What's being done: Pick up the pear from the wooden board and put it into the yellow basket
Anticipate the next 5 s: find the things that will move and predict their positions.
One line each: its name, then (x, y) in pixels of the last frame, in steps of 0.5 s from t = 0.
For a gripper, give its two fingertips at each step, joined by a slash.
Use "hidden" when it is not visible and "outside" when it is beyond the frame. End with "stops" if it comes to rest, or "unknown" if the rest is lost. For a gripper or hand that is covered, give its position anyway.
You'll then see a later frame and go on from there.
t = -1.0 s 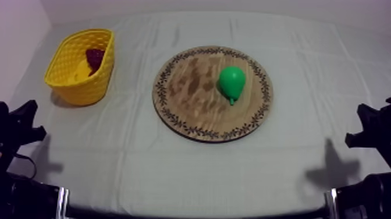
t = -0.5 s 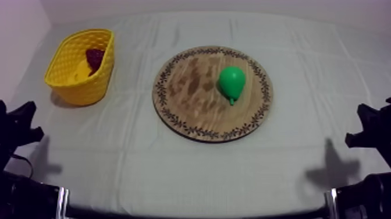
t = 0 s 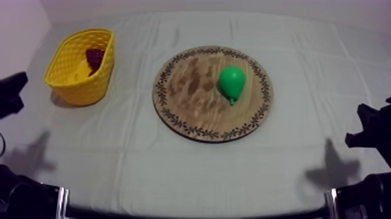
green pear: (232, 83) (232, 83) (232, 83) (232, 83) (232, 83) (232, 83) (232, 83) (232, 83) (230, 80) (220, 64) (164, 35)
robot's left gripper: (29, 82)/(29, 82) (57, 22)/(57, 22) outside (186, 25)/(186, 25) (225, 41)/(226, 41) (211, 46)/(243, 47) (208, 57)/(251, 59) (209, 72)/(248, 77) (213, 80)/(243, 85) (209, 67)/(235, 72) (153, 36)/(182, 37)

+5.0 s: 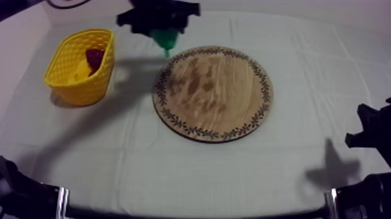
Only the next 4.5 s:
green pear: (164, 35) (79, 23) (66, 51) (73, 63) (80, 68) (83, 70) stops
robot's left gripper: (153, 36)/(182, 37) (75, 26)/(102, 23) (61, 53)/(85, 50) (65, 63)/(88, 61) (59, 59)/(92, 53) (55, 40)/(75, 35) (31, 20)/(35, 18) (15, 59)/(16, 59) (30, 99)/(31, 99) (34, 107)/(34, 107)

